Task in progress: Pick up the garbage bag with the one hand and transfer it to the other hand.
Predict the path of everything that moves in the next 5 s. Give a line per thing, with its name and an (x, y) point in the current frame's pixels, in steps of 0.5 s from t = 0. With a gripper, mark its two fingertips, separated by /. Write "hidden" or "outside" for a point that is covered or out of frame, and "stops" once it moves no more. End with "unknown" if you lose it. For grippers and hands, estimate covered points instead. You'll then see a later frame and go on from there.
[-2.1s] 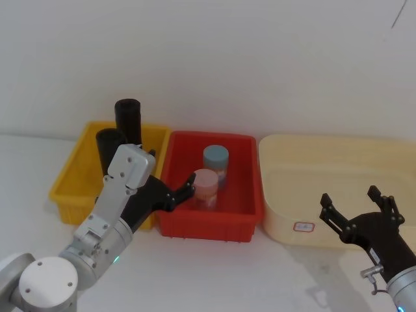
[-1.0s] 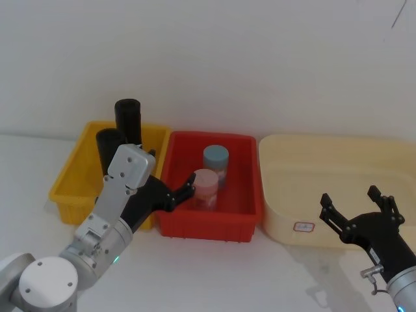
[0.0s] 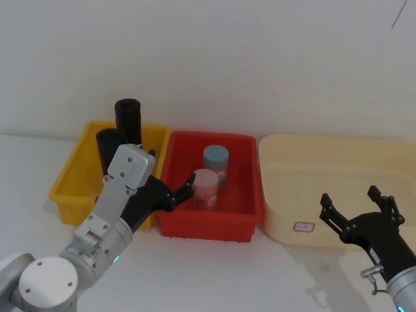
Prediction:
left gripper: (152, 152)/(193, 175) (143, 151)/(186, 177) (118, 156)/(164, 181) (88, 162)/(133, 189) (71, 165)/(114, 191) (73, 166)/(116, 185) (83, 165)/(125, 177) (92, 160)/(133, 172) (98, 153)/(138, 165) (105, 150)/(144, 161) (109, 149)/(147, 160)

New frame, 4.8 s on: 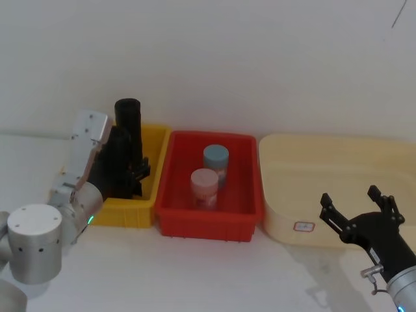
left gripper: (109, 149)/(146, 160) (110, 149)/(148, 159) (114, 152)/(143, 161) stops
right gripper: (325, 196)/(372, 189) (325, 196)/(372, 189) (308, 190)/(354, 179) (277, 182)/(319, 166) (222, 174)/(260, 155) (197, 176)/(233, 157) (191, 179)/(226, 161) (191, 184)/(226, 167) (191, 187)/(223, 171) (194, 187)/(220, 174) (194, 187)/(220, 174)

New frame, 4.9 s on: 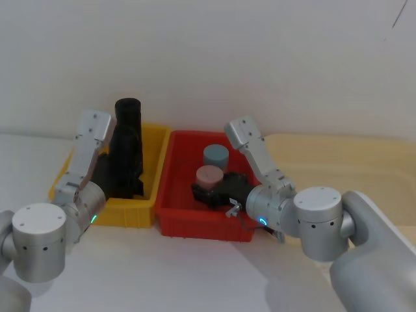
black garbage bag roll: (123, 162) (123, 162) (123, 162) (123, 162) (123, 162) (123, 162) (123, 162) (121, 155) (119, 143) (117, 122) (127, 82)
pink-lidded jar: (209, 186) (209, 186) (208, 178) (222, 132) (258, 98) (305, 97) (341, 119) (342, 141) (326, 161) (313, 177) (313, 175)
left gripper: (116, 153)/(140, 162) (116, 153)/(140, 162) (116, 153)/(140, 162) (116, 153)/(140, 162) (116, 153)/(140, 162) (116, 153)/(140, 162) (116, 153)/(140, 162) (115, 145)/(139, 154) (113, 132)/(137, 140) (111, 109)/(136, 117) (122, 68)/(147, 75)
right gripper: (194, 187)/(220, 174) (194, 187)/(220, 174) (193, 179)/(219, 166) (206, 129)/(235, 119) (241, 93)/(273, 86) (288, 92)/(321, 86) (325, 115)/(357, 109) (338, 129)/(373, 122) (341, 135)/(382, 125) (343, 139)/(389, 128) (336, 133)/(382, 120)

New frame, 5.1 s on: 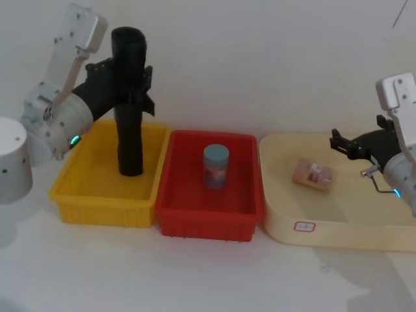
black garbage bag roll: (129, 75) (169, 76) (211, 78) (245, 80) (259, 81) stops
left gripper: (125, 61)/(150, 68) (168, 62)/(191, 72) (213, 64)/(233, 77) (249, 67)/(268, 82) (264, 67)/(282, 84) stops
right gripper: (335, 131)/(380, 118) (310, 125)/(353, 106) (280, 133)/(318, 109) (264, 142)/(297, 116) (269, 136)/(301, 115) (266, 132)/(298, 114) (259, 127)/(291, 109) (249, 120)/(282, 101) (241, 113)/(274, 96) (234, 107)/(266, 92) (227, 104)/(259, 89)

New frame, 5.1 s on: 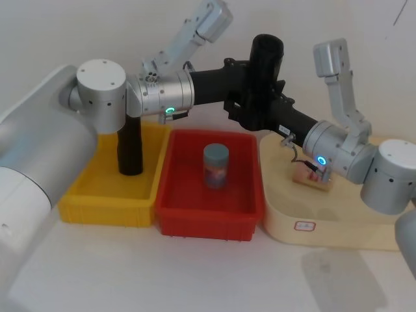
black garbage bag roll: (261, 82) (260, 81) (260, 81) (260, 81) (260, 81) (266, 79) (291, 77) (324, 77) (360, 82) (395, 89) (402, 145)
left gripper: (266, 69)/(284, 84) (266, 69)/(284, 84) (266, 69)/(284, 84) (266, 69)/(284, 84) (266, 66)/(286, 87) (266, 62)/(289, 92) stops
right gripper: (226, 104)/(257, 88) (228, 102)/(255, 89) (230, 101)/(253, 91) (230, 101)/(253, 91) (230, 100)/(253, 91) (237, 99)/(260, 90) (266, 94)/(291, 87) (302, 92)/(329, 88) (342, 98)/(369, 94) (382, 106)/(408, 101) (385, 109)/(414, 103)

